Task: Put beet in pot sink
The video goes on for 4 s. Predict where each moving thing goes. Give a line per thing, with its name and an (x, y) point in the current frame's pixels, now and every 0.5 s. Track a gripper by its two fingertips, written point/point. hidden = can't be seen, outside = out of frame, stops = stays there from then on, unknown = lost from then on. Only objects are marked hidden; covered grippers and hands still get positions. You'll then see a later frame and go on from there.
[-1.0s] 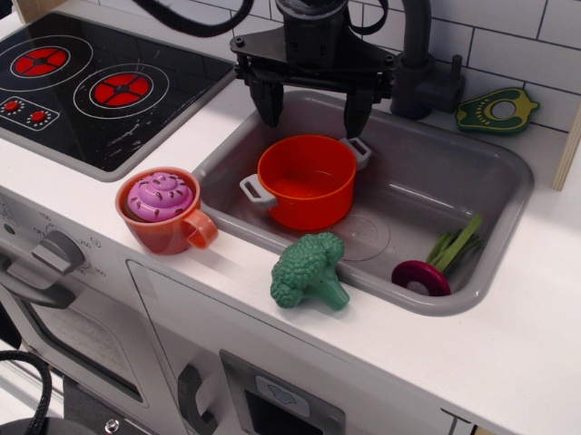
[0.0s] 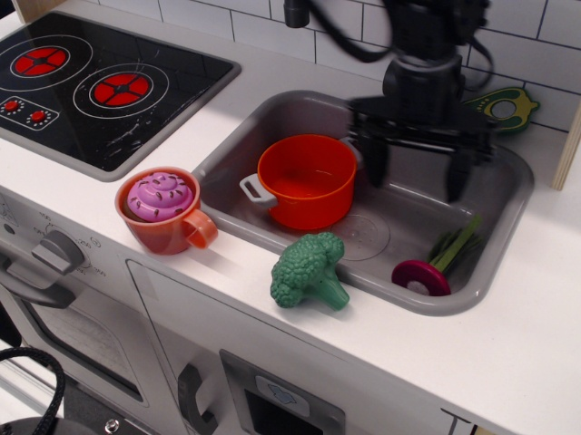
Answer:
purple toy beet with green stalks: (437, 260) (437, 260) (437, 260) (426, 260) (417, 247) (381, 181) (331, 123) (303, 125) (316, 163)
black robot gripper: (376, 186)/(453, 200) (396, 210)/(467, 226) (390, 240)/(458, 256) (397, 256)/(438, 266) (409, 248)/(424, 251) (372, 171)/(387, 174) (319, 108)/(333, 109) (291, 108)/(308, 110) (301, 133)/(330, 134)

